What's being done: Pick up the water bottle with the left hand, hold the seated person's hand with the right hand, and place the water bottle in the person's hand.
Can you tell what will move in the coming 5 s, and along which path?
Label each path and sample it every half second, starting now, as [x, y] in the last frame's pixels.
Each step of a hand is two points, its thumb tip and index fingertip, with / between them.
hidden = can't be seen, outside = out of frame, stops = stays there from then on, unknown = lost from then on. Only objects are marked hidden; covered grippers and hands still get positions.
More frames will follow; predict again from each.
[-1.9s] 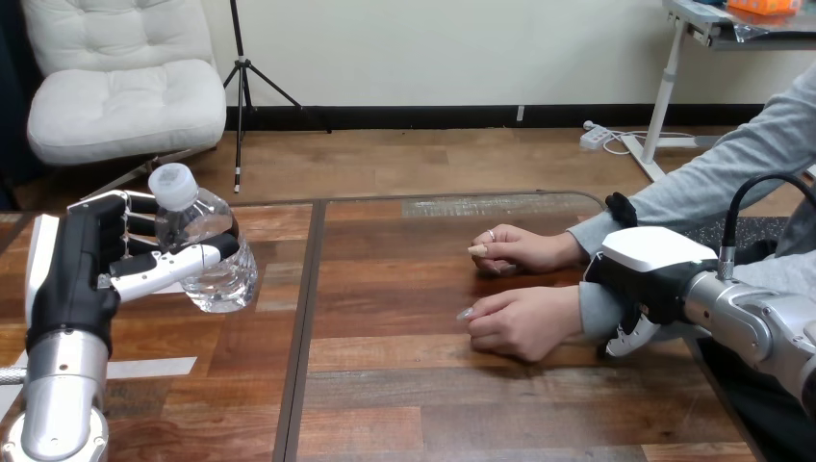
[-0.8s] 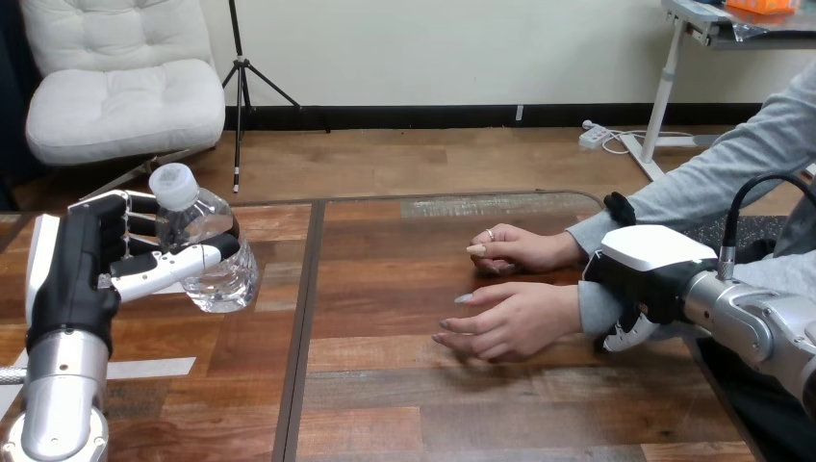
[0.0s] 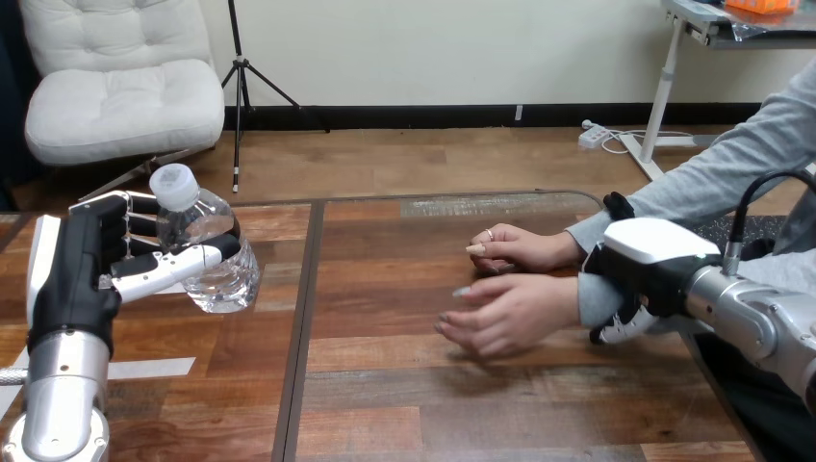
clear water bottle: [208, 244] [209, 244] [210, 243] [211, 243] [214, 244] [220, 239] [227, 235] [231, 235] [236, 235] stops
left robot hand: [237, 241]/[180, 208] [238, 241]/[181, 208] [239, 240]/[182, 207] [240, 240]/[183, 207] [243, 242]/[186, 208] [249, 238]/[191, 202] [256, 234]/[197, 197] [260, 234]/[202, 197] [265, 234]/[207, 197] stops
right robot hand: [594, 337]/[590, 268] [589, 324]/[592, 259] [584, 317]/[589, 253] [580, 311]/[586, 248] [579, 311]/[585, 248] [578, 312]/[584, 248] [576, 313]/[582, 247] [572, 312]/[578, 247] [569, 311]/[575, 247] [564, 309]/[570, 245] [556, 308]/[562, 243]
human hand on the left: [453, 294]/[439, 317] [450, 280]/[432, 301] [447, 270]/[429, 294] [443, 261]/[426, 288] [441, 259]/[424, 286] [440, 260]/[423, 288] [438, 262]/[421, 290] [435, 261]/[418, 290] [433, 261]/[414, 291] [427, 260]/[409, 290] [418, 258]/[402, 287]

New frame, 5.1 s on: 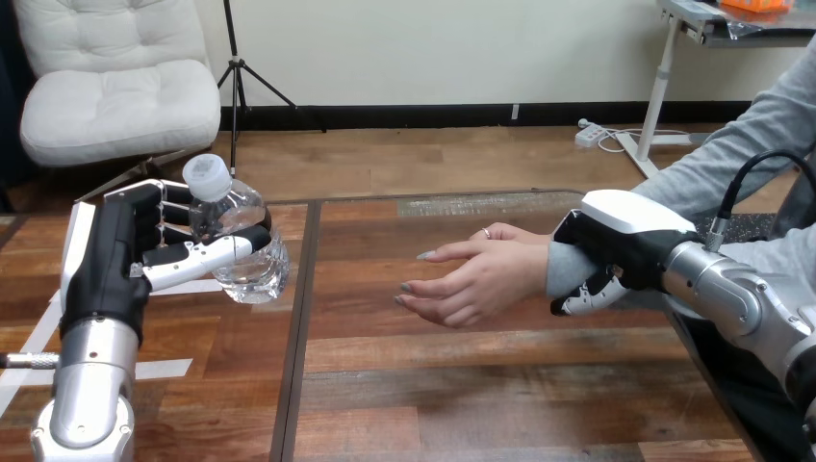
clear water bottle: [238, 235] [238, 235] [238, 235] [239, 236] [242, 238] [256, 249] [276, 263] [297, 273] [316, 272] [329, 263] [342, 255]
left robot hand: [268, 234]/[210, 197] [268, 234]/[210, 197] [268, 234]/[210, 197] [269, 234]/[211, 197] [271, 236]/[215, 200] [284, 246]/[230, 211] [303, 261]/[252, 226] [323, 270]/[273, 236] [342, 269]/[293, 235] [357, 259]/[307, 224] [368, 253]/[319, 217]
right robot hand: [555, 308]/[561, 243] [548, 310]/[553, 244] [541, 312]/[547, 246] [535, 313]/[541, 248] [530, 315]/[535, 250] [525, 317]/[531, 252] [521, 317]/[526, 252] [517, 318]/[523, 253] [513, 319]/[519, 254] stops
human hand on the left: [417, 257]/[400, 286] [411, 260]/[394, 290] [404, 263]/[387, 293] [398, 264]/[380, 296] [392, 265]/[374, 299] [388, 264]/[370, 301] [384, 263]/[367, 303] [380, 264]/[364, 307] [377, 269]/[361, 314] stops

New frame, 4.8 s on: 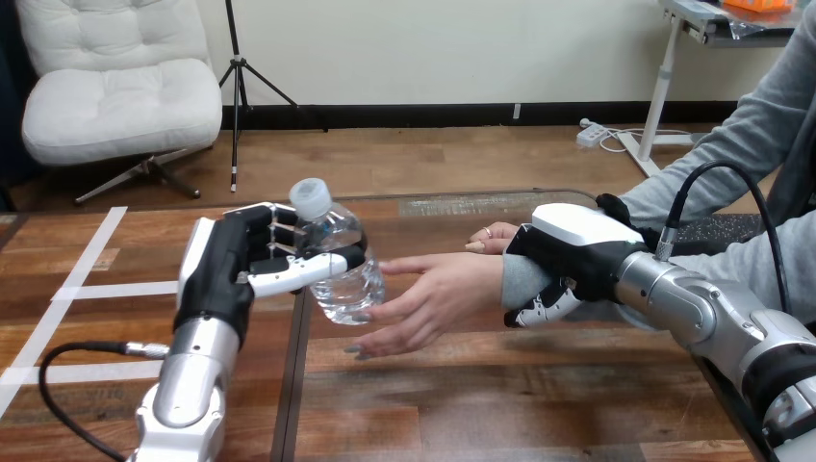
clear water bottle: [338, 257] [348, 254] [360, 253] [366, 248] [372, 244] [377, 244] [381, 244] [386, 236] [391, 234] stops
left robot hand: [363, 253]/[315, 218] [375, 253]/[326, 216] [385, 251]/[337, 213] [391, 249]/[344, 210] [398, 246]/[351, 207] [403, 248]/[357, 208] [408, 248]/[362, 208] [412, 241]/[367, 200] [416, 239]/[372, 198] [420, 239]/[374, 199] [422, 233]/[374, 194]
human hand on the left: [374, 267]/[356, 315] [376, 259]/[356, 306] [381, 264]/[352, 311] [388, 263]/[351, 305] [394, 261]/[351, 299] [398, 260]/[353, 296] [402, 260]/[358, 295] [408, 255]/[362, 287] [412, 252]/[366, 285] stops

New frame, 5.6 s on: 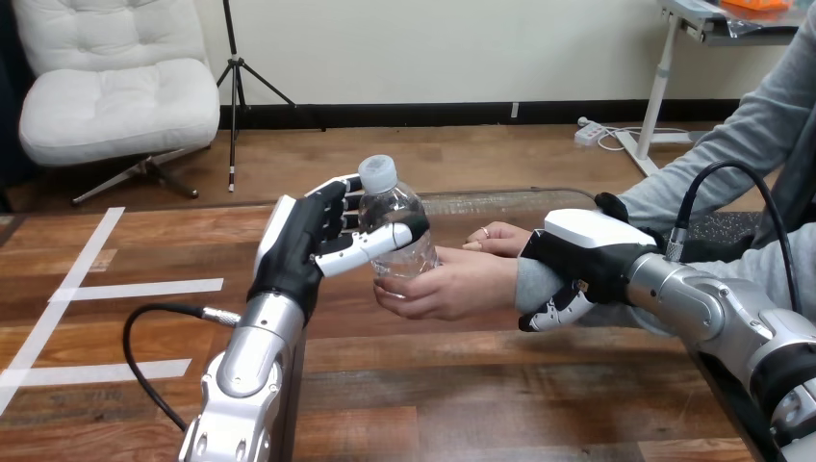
clear water bottle: [396, 228] [398, 227] [399, 226] [400, 227] [402, 229] [404, 232] [407, 232] [407, 231] [408, 236] [410, 242] [417, 246]
left robot hand: [426, 222]/[374, 184] [410, 193]/[362, 161] [380, 166]/[350, 151] [362, 152]/[343, 143] [355, 145]/[340, 137] [348, 139]/[336, 130] [345, 137]/[334, 128] [345, 135]/[335, 126] [323, 126]/[317, 113] [289, 124]/[289, 105] [239, 158]/[246, 126]
right robot hand: [522, 323]/[524, 259] [523, 323]/[525, 259] [523, 323]/[526, 259] [522, 323]/[525, 259] [512, 326]/[518, 258] [501, 329]/[511, 257] [486, 315]/[496, 252] [473, 281]/[487, 230] [466, 235]/[477, 184] [469, 187]/[471, 133] [509, 151]/[485, 89]
human hand on the left: [420, 251]/[375, 281] [421, 251]/[376, 279] [422, 251]/[378, 278] [424, 252]/[379, 279] [426, 254]/[382, 281] [429, 257]/[385, 283] [431, 257]/[387, 281] [431, 257]/[388, 281] [433, 260]/[391, 286] [437, 265]/[395, 291] [443, 270]/[401, 294]

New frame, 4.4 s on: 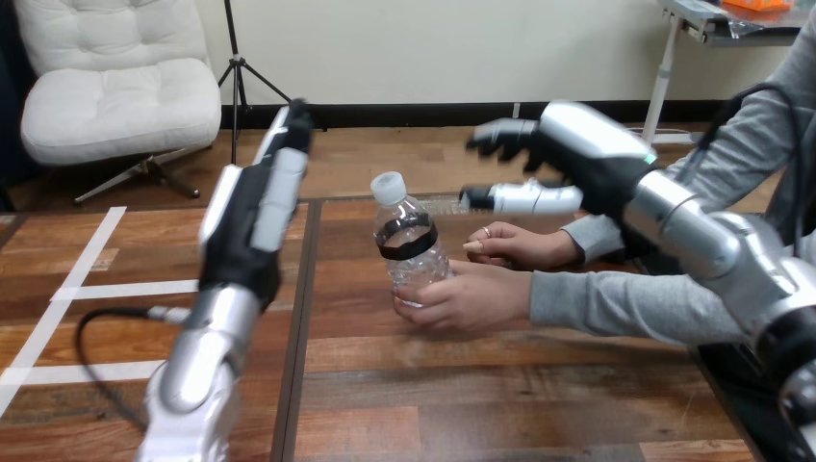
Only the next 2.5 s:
clear water bottle: [409, 241] [414, 245] [426, 248] [440, 250] [453, 252] [464, 254]
left robot hand: [301, 117]/[298, 101] [243, 151]/[250, 121] [221, 185]/[228, 143] [222, 202]/[237, 152] [224, 220]/[246, 160] [226, 234]/[254, 167]
right robot hand: [462, 197]/[468, 144] [498, 151]/[482, 87] [553, 153]/[496, 98] [567, 177]/[492, 122] [582, 201]/[488, 147] [593, 219]/[485, 166]
human hand on the left: [436, 264]/[394, 291] [441, 269]/[399, 294] [450, 273]/[409, 297] [463, 280]/[420, 297] [476, 286]/[431, 297] [486, 291]/[440, 297]

